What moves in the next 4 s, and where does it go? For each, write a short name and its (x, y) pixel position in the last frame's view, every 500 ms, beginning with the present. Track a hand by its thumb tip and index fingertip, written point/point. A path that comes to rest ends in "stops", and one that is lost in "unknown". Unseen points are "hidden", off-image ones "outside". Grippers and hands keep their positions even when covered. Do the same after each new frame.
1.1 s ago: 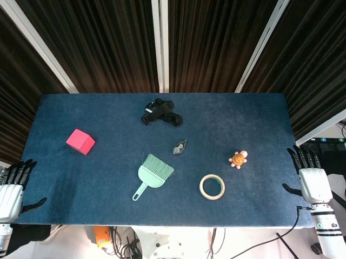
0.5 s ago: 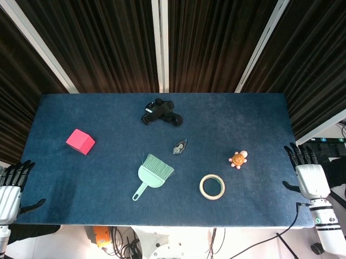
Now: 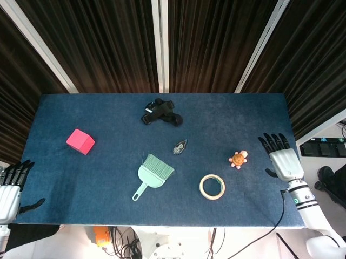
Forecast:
orange toy turtle: (238, 159) (238, 159) (234, 158) (230, 160) (235, 161) (235, 161) (233, 160) (231, 159) (235, 159)
right robot hand: (266, 169)/(258, 138) (243, 162)/(233, 140) (237, 162)/(231, 149) (232, 163)/(228, 153) (237, 166)/(231, 151) (237, 168)/(227, 146) (233, 164)/(228, 153) (230, 163)/(226, 153) (239, 167)/(232, 144)

